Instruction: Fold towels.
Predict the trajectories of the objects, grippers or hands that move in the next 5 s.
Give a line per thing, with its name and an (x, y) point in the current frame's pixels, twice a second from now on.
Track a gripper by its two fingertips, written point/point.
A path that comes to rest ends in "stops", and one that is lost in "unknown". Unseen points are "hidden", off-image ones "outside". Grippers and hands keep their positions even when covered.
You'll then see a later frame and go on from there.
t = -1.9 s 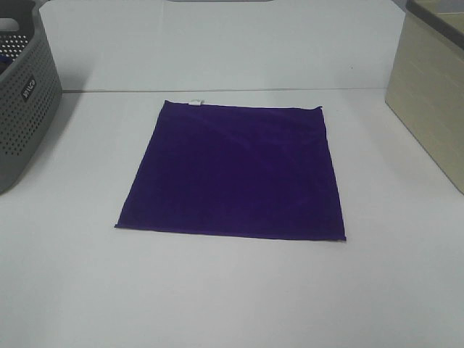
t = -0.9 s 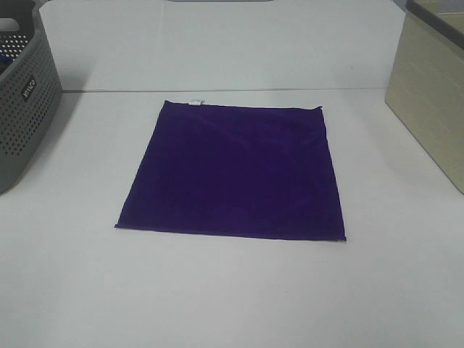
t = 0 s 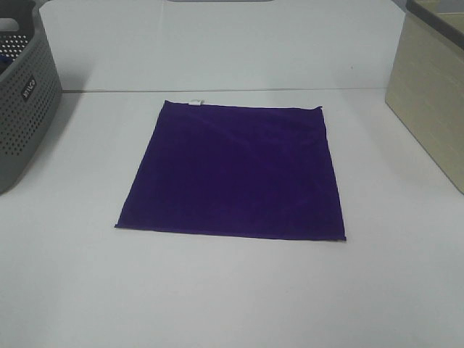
left gripper: outside outside outside outside outside outside (55, 164)/(10, 176) (86, 182)/(38, 194) (109, 184)/(68, 201) (119, 189)/(83, 206) (120, 189)/(84, 207)
right gripper: outside outside outside outside outside (408, 135)/(451, 168) (348, 135)/(406, 166) (345, 163)/(395, 195) (334, 180)/(380, 208) (330, 190)/(373, 219) (330, 191)/(373, 220)

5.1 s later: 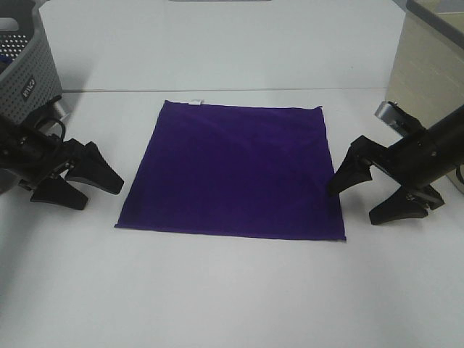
purple towel: (236, 173) (237, 172) (238, 171) (239, 171) (239, 176) (240, 181) (245, 174) (249, 167) (253, 161) (253, 152) (253, 149)
left gripper: (120, 189)/(84, 207) (142, 194)/(108, 209) (168, 200)/(136, 212) (192, 206)/(163, 216) (182, 222)/(165, 229) (172, 235)/(167, 239) (167, 201)/(162, 205) (162, 167)/(157, 171) (159, 136)/(155, 141) (171, 127)/(167, 131) (176, 124)/(173, 127)
right gripper: (330, 191)/(373, 220) (315, 198)/(354, 221) (299, 205)/(333, 222) (284, 213)/(313, 223) (295, 226)/(311, 232) (305, 236)/(310, 239) (315, 205)/(320, 208) (325, 175)/(330, 178) (332, 147)/(337, 150) (323, 134)/(328, 136) (318, 130)/(323, 131)

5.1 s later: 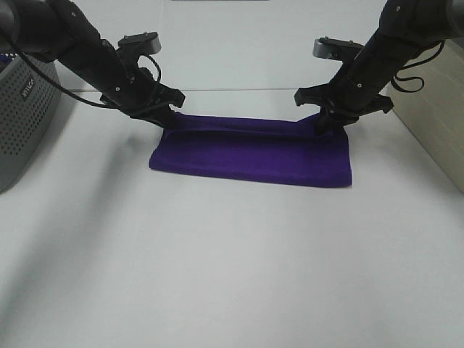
purple towel: (252, 149) (253, 156) (253, 157) (253, 157) (253, 157) (266, 158) (266, 156) (227, 148) (229, 146) (231, 144) (233, 144)
left gripper: (176, 124)/(173, 128) (182, 126)/(160, 127) (180, 133)/(148, 135) (173, 141)/(140, 146) (178, 143)/(146, 151) (204, 149)/(184, 156) (202, 151)/(197, 154) (161, 129)/(157, 132) (193, 123)/(189, 127) (226, 117)/(221, 121) (251, 118)/(246, 123)
right gripper: (317, 130)/(322, 132) (308, 134)/(335, 137) (311, 123)/(350, 128) (318, 108)/(363, 116) (322, 99)/(370, 108) (319, 98)/(367, 108) (318, 88)/(366, 100) (323, 66)/(372, 79) (323, 56)/(373, 70) (324, 45)/(374, 62) (324, 40)/(374, 57)

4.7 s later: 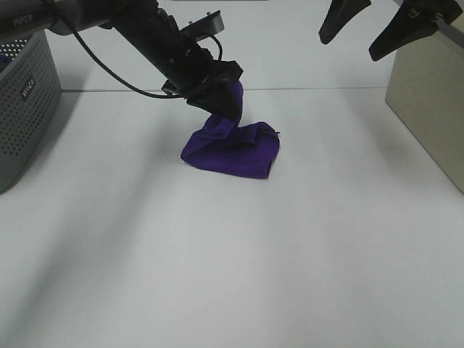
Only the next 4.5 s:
purple towel: (231, 144) (234, 145) (241, 151) stops
left gripper: (239, 116)/(234, 120) (260, 119)/(253, 124) (250, 112)/(226, 115) (190, 83)/(149, 77) (94, 59)/(42, 48) outside outside outside outside outside
right gripper: (324, 42)/(374, 59) (323, 39)/(374, 57) (324, 39)/(374, 57) (361, 27)/(418, 37) (433, 44)/(456, 53) outside outside outside outside outside

